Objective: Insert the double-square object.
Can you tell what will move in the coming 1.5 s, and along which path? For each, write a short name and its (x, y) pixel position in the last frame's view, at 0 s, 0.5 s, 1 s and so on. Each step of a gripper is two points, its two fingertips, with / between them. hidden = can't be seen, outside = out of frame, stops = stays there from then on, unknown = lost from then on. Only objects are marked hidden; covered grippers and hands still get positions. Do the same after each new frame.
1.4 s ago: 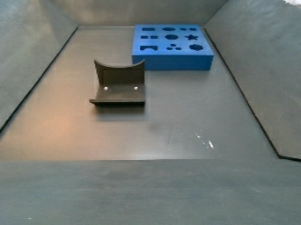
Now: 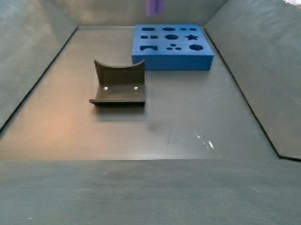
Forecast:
purple double-square peg: (155, 7) (156, 12) (155, 16) (152, 19)
robot gripper: outside (157, 4)/(154, 2) (154, 11)/(155, 9) (151, 14)/(152, 11)

